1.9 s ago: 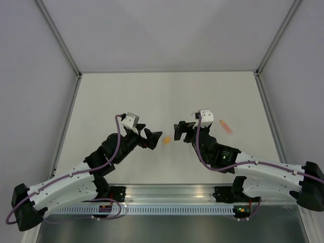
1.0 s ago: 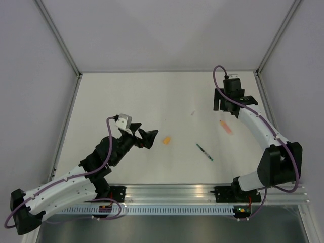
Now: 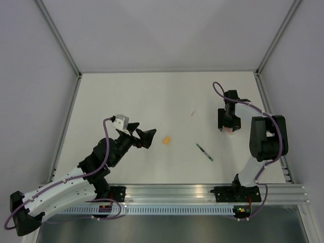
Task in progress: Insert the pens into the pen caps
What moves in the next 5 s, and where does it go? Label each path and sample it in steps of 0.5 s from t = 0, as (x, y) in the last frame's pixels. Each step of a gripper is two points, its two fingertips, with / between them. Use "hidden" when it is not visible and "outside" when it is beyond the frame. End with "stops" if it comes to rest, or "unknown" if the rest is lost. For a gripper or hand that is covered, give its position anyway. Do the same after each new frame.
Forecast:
orange highlighter pen: (226, 127) (227, 126) (200, 109) (182, 126) (171, 137) (168, 138) (168, 139) (171, 141) (173, 143) (184, 136) (206, 120)
robot's left gripper: (140, 123)/(155, 128) (140, 123)/(155, 128) (149, 127)/(163, 133) (156, 131)/(168, 137) (159, 132)/(168, 136) (165, 135)/(168, 136) (170, 139)/(170, 139) (170, 147)/(170, 147) (169, 150)/(169, 151) (165, 138)/(172, 147) (158, 138)/(173, 139)
robot's right gripper: (222, 130)/(233, 131) (226, 131)/(229, 131) (200, 116)/(203, 116) (181, 140)/(184, 139) (167, 146)/(170, 144) (165, 146)/(168, 144) (160, 150)/(168, 144) (166, 161)/(168, 154) (161, 163)/(161, 162) (186, 135)/(187, 134) (198, 126)/(200, 126)

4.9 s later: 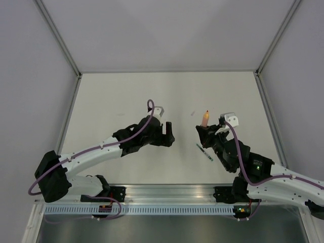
orange highlighter pen: (205, 119) (210, 122) (212, 122) stops
robot's left gripper: (159, 137)/(174, 139) (159, 142)/(171, 130) (168, 143)/(174, 128) (165, 146)/(170, 132) (167, 146)/(172, 132) (165, 144)/(170, 130) (166, 141)/(171, 128) (163, 138)/(166, 125) (162, 133)/(166, 120) (155, 130)/(167, 123) (163, 134)/(175, 132)

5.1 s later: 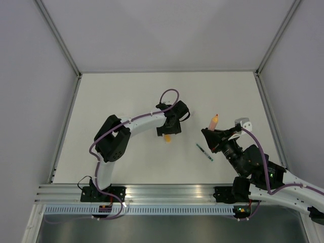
orange highlighter pen: (213, 123) (216, 123) (216, 123) (210, 124) (183, 134) (168, 134) (163, 133) (161, 131) (159, 129) (157, 126) (156, 122)
orange pen cap: (167, 138) (168, 138) (167, 138) (163, 140) (166, 119) (161, 114) (159, 116) (158, 118) (157, 119) (155, 117) (153, 113)
robot's left gripper: (162, 135)/(174, 133) (160, 140)/(170, 138) (161, 140)/(171, 138) (162, 142)/(165, 141) (167, 120)/(170, 120) (160, 114)/(163, 113) (157, 115)/(159, 115) (157, 118)/(160, 118) (156, 121)/(159, 121) (155, 119)/(158, 118) (153, 116)/(156, 115)
robot's right gripper: (203, 129)/(204, 128) (205, 128)/(206, 128) (205, 129)/(206, 128) (201, 130)/(203, 129) (179, 141)/(180, 140) (165, 143)/(166, 142) (160, 139)/(161, 138) (159, 139)/(160, 138) (157, 138)/(159, 137) (157, 134)/(159, 133) (156, 131)/(158, 130)

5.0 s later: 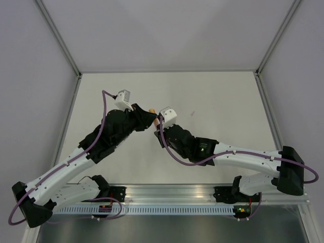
orange highlighter pen: (156, 122) (153, 119) (159, 114) (159, 122) (158, 134) (157, 143) (157, 148) (157, 145) (160, 122) (159, 124) (160, 129)
orange pen cap: (153, 113) (150, 111) (158, 106) (158, 113) (156, 126) (154, 135) (155, 140) (155, 137) (160, 114) (158, 116) (158, 122)
robot's left gripper: (153, 116)/(156, 115) (150, 115)/(154, 115) (147, 121)/(157, 122) (150, 113)/(161, 116) (149, 118)/(156, 130) (157, 127)/(159, 139) (160, 132)/(160, 133) (160, 134)/(160, 135) (163, 147)/(163, 147) (151, 133)/(154, 145) (148, 110)/(148, 110)
robot's right gripper: (156, 131)/(158, 130) (153, 127)/(154, 126) (156, 122)/(157, 122) (155, 129)/(157, 128) (154, 143)/(154, 142) (153, 153)/(153, 152) (152, 158)/(153, 156) (153, 159)/(154, 157) (152, 130)/(152, 129) (152, 132)/(153, 130) (157, 139)/(158, 138)

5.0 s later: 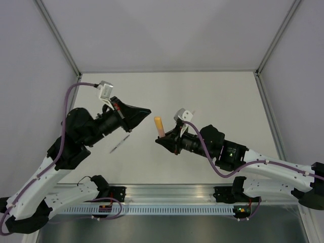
orange highlighter pen: (160, 130) (157, 129) (158, 125) (159, 122) (159, 118) (159, 119) (159, 128) (159, 135) (161, 140) (160, 141) (156, 134)
orange pen cap: (158, 122) (155, 122) (156, 118) (157, 114) (157, 110) (158, 112) (157, 120) (157, 128) (160, 133) (159, 133) (155, 126)
robot's left gripper: (150, 110)/(150, 110) (151, 107)/(151, 107) (153, 111)/(153, 111) (155, 111)/(155, 111) (157, 110)/(157, 110) (151, 118)/(155, 119) (147, 113)/(156, 120) (156, 123)/(160, 132) (164, 131)/(164, 134) (162, 133)/(162, 136) (159, 128)/(159, 131)
robot's right gripper: (157, 139)/(158, 137) (155, 138)/(156, 136) (152, 138)/(153, 137) (154, 138)/(155, 137) (158, 129)/(159, 128) (156, 119)/(158, 118) (155, 135)/(156, 134) (154, 145)/(155, 143) (154, 151)/(154, 149) (156, 151)/(156, 150) (151, 140)/(151, 138)

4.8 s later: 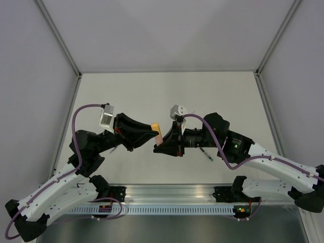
orange highlighter pen: (158, 137) (154, 128) (158, 132) (158, 136) (157, 138) (156, 140) (154, 140) (157, 136) (159, 131) (161, 128) hidden
orange pen cap: (156, 129) (152, 120) (156, 124) (157, 128) (156, 129) (154, 132) (151, 134) (153, 129) (156, 124) (158, 121) hidden
robot's left gripper: (159, 129)/(160, 132) (158, 131)/(159, 133) (148, 122)/(149, 143) (159, 118)/(163, 135) (160, 118)/(164, 132) (161, 123)/(162, 126) (156, 124)/(157, 127) (153, 118)/(153, 121) (156, 116)/(159, 124) (142, 109)/(157, 114) (124, 133)/(141, 133)
robot's right gripper: (154, 147)/(154, 145) (150, 140)/(151, 138) (154, 142)/(154, 141) (154, 149)/(154, 147) (153, 149)/(152, 148) (151, 152)/(151, 150) (151, 151)/(151, 149) (148, 146)/(148, 144) (151, 131)/(152, 129) (167, 144)/(169, 143) (175, 143)/(177, 142)

